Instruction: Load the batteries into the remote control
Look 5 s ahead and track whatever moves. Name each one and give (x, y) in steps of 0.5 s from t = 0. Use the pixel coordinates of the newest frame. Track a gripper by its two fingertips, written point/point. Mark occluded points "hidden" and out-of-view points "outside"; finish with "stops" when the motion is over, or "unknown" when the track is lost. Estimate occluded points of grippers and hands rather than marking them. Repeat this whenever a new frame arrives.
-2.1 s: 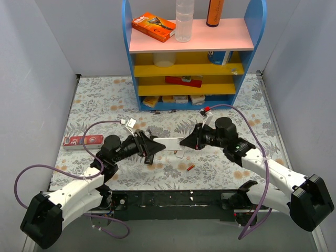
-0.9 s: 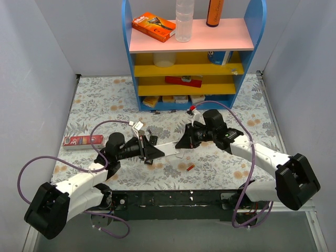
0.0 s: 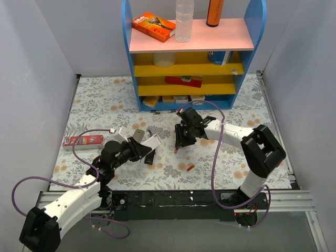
white remote control: (149, 144) (149, 143) (150, 143) (156, 145) (159, 144) stops
red battery: (176, 150) (177, 150) (176, 150) (177, 136) (170, 134) (168, 135) stops
robot's left gripper: (149, 149)/(151, 148) (148, 148)/(150, 147) (149, 148)/(151, 147) (155, 150)/(156, 149) (158, 148)/(159, 149) stops
robot's right gripper: (176, 146)/(181, 146) (174, 148)/(179, 147) (175, 147)/(175, 147) (175, 131)/(175, 131) (169, 132)/(169, 132) (167, 132)/(167, 132) (166, 134)/(166, 134) (166, 135)/(166, 135) (165, 135)/(167, 133) (163, 138)/(168, 133) (166, 138)/(174, 127)

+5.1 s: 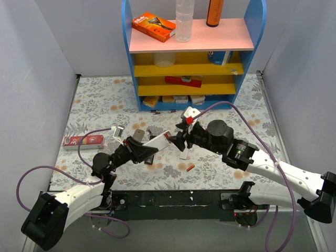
red battery: (167, 138) (169, 139) hidden hidden hidden hidden (169, 145) (169, 142) (170, 141) stops
robot's right gripper: (168, 137)/(176, 126) (169, 142)/(171, 127) (167, 142)/(167, 137) (168, 142)/(167, 140) (167, 141)/(167, 141) (167, 141)/(167, 141) (168, 145)/(168, 143) (166, 149)/(166, 142) (169, 146)/(173, 128) (174, 142)/(180, 131) (172, 140)/(175, 131)

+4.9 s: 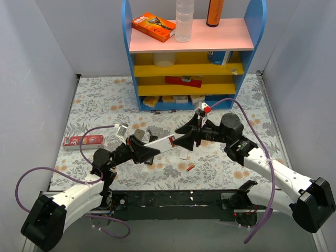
white remote control: (161, 145) (162, 146) (162, 147) (162, 148) (160, 141) (155, 142) (155, 140) (162, 143) (163, 145) (164, 146) (163, 148)
red battery: (172, 142) (173, 143) (173, 144) (173, 145) (170, 138) (164, 139) (164, 137) (173, 141) (175, 143) (175, 144) (175, 147)
robot's left gripper: (160, 149)/(160, 150) (160, 150)/(160, 151) (160, 151)/(160, 152) (160, 152)/(161, 153) (159, 145)/(160, 145) (153, 145)/(154, 144) (154, 144)/(156, 144) (161, 147)/(162, 148) (162, 149)/(163, 150) (162, 150)/(162, 151) (161, 152)/(161, 153)
robot's right gripper: (173, 141)/(175, 131) (171, 139)/(172, 133) (171, 139)/(172, 136) (172, 140)/(173, 137) (180, 138)/(187, 130) (190, 155)/(196, 149) (180, 163)/(188, 155) (176, 141)/(183, 132) (173, 139)/(177, 132) (173, 139)/(174, 137) (174, 143)/(175, 140)

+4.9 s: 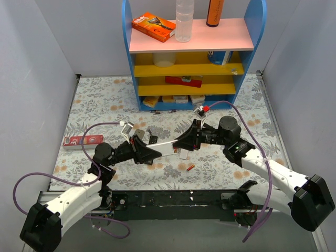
white remote control: (163, 149) (162, 144) (155, 137) (148, 132) (148, 132) (149, 133) (152, 137) (156, 141) (159, 143) stops
red battery: (175, 148) (173, 142) (165, 133) (156, 127) (156, 127) (158, 129) (160, 133) (165, 137) (168, 140) stops
red battery: (191, 167) (191, 167) (191, 167) (191, 167) hidden hidden hidden hidden (178, 140) (174, 140) (173, 140)
robot's left gripper: (161, 152)/(161, 153) (161, 147)/(162, 148) (154, 142)/(156, 142) (146, 136)/(148, 136) (146, 136)/(149, 136) (146, 136)/(149, 136) (149, 138)/(151, 138) (155, 146)/(156, 146) (158, 147)/(159, 147) (159, 148)/(160, 149) (159, 149)/(160, 150)
robot's right gripper: (174, 143)/(175, 140) (175, 143)/(181, 135) (182, 145)/(192, 138) (190, 168)/(204, 167) (186, 167)/(197, 166) (188, 169)/(195, 168) (191, 168)/(192, 168) (193, 167)/(194, 167) (180, 147)/(181, 147) (176, 144)/(177, 144) (175, 146)/(176, 145)

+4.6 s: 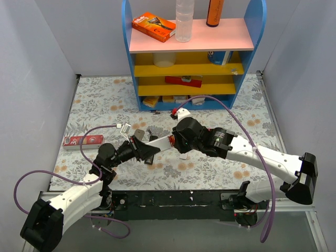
robot's right gripper: (176, 145)/(176, 144) (175, 145)/(176, 145) (172, 144)/(176, 143) (170, 142)/(177, 138) (170, 139)/(180, 131) (177, 147)/(182, 138) (177, 150)/(179, 142) (175, 148)/(177, 142) (175, 146)/(176, 142) (174, 144)/(175, 141) (174, 142)/(175, 140)

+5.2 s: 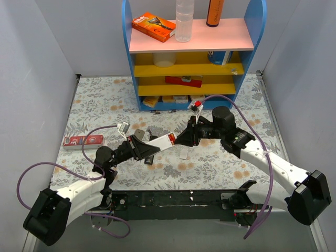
white remote control: (161, 143) (164, 146) (164, 147) (163, 146) (162, 145) (156, 148) (156, 150) (156, 151) (157, 152) (158, 153) (159, 153)
red battery: (171, 140) (174, 144) (174, 145) (173, 144) (171, 142) (165, 145) (165, 147) (165, 149) (167, 150) (168, 151) (170, 151)
red battery: (173, 139) (177, 143) (177, 144) (176, 144) (173, 142) (167, 144) (167, 147) (168, 149) (169, 150) (171, 150) (173, 150)
robot's left gripper: (160, 149)/(160, 149) (161, 150)/(161, 151) (162, 151)/(161, 151) (161, 152)/(161, 152) (160, 149)/(161, 148) (155, 151)/(156, 150) (155, 153)/(156, 152) (155, 154)/(156, 153) (155, 155)/(156, 154) (158, 156)/(159, 155) (159, 157)/(159, 156)
robot's right gripper: (174, 141)/(175, 139) (171, 137)/(173, 132) (171, 137)/(173, 135) (171, 138)/(172, 136) (172, 134)/(178, 127) (185, 148)/(192, 137) (187, 160)/(193, 146) (184, 160)/(188, 147) (184, 158)/(186, 150) (184, 150)/(186, 141) (179, 150)/(178, 140)

